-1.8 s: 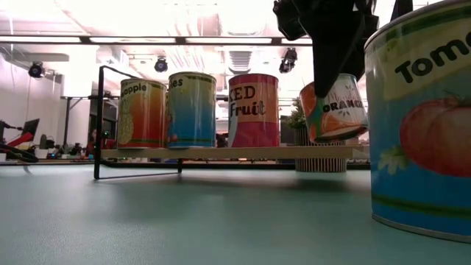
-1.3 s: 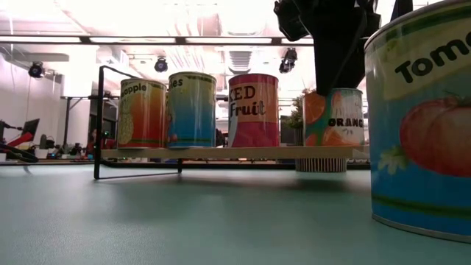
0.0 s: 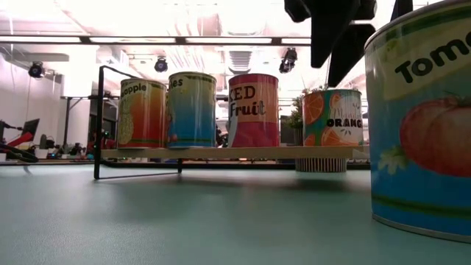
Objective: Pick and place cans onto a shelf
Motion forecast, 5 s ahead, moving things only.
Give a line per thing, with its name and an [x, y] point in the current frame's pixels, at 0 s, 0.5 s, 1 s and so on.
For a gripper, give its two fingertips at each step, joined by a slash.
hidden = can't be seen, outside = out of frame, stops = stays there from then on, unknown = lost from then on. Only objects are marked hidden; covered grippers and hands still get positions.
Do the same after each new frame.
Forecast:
robot's right gripper: [320, 62]/[335, 83] [303, 28]/[319, 57] outside outside [193, 32]/[194, 33] [188, 60]/[188, 60] [195, 66]/[195, 66] [205, 72]/[205, 72] [201, 60]/[201, 60] [181, 28]/[181, 28] outside

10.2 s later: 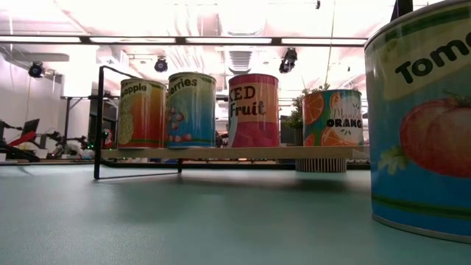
small white and orange can: hidden hidden [309, 79] hidden hidden [321, 122] [321, 122] [321, 122] hidden hidden hidden
robot's right gripper: outside outside/[294, 19] [305, 61]/[315, 70] [317, 96]/[324, 102] [326, 103]/[332, 109] [328, 103]/[333, 110] [308, 83]/[313, 88] [310, 100]/[310, 100] [319, 116]/[319, 116] [326, 115]/[326, 115] [332, 112]/[332, 112]

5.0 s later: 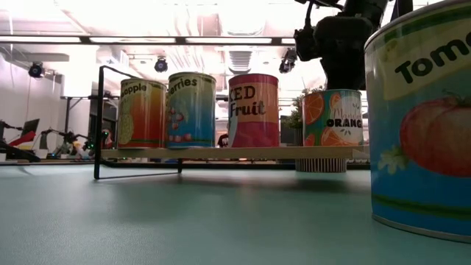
robot's right gripper: [332, 112]/[332, 112] [326, 103]/[326, 103] [331, 120]/[331, 120] [331, 105]/[331, 105] [320, 69]/[320, 69] [334, 104]/[334, 104] [332, 101]/[332, 101] [337, 104]/[337, 104] [332, 98]/[332, 98] [331, 90]/[331, 90] [320, 46]/[320, 46]

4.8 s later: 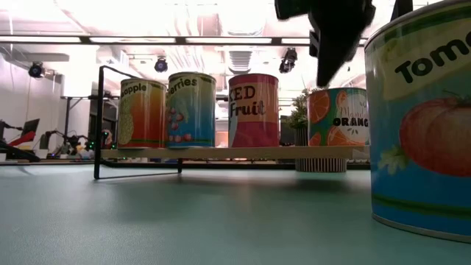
blue tomatoes can: [442, 121] [442, 121] [442, 121] [442, 121] [442, 121] [426, 125] stops
robot's right gripper: [329, 81]/[329, 81] outside outside outside outside outside outside outside/[424, 13] outside/[434, 34] outside/[415, 42] outside/[416, 47]

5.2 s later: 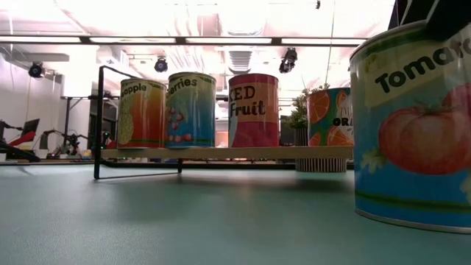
mandarin orange can: [339, 118] [339, 118] [335, 118] [331, 118] stops
blue tomatoes can: [422, 126] [422, 126] [420, 124] [419, 121] [413, 105] [389, 36] [282, 11] [215, 20] [227, 58] [226, 85] [231, 103]
robot's right gripper: outside/[412, 54] [465, 14]/[409, 63] outside/[417, 69] outside/[392, 54] outside/[395, 50] outside outside outside [223, 24]/[233, 33] [217, 56]/[227, 62] [220, 72]/[229, 78]

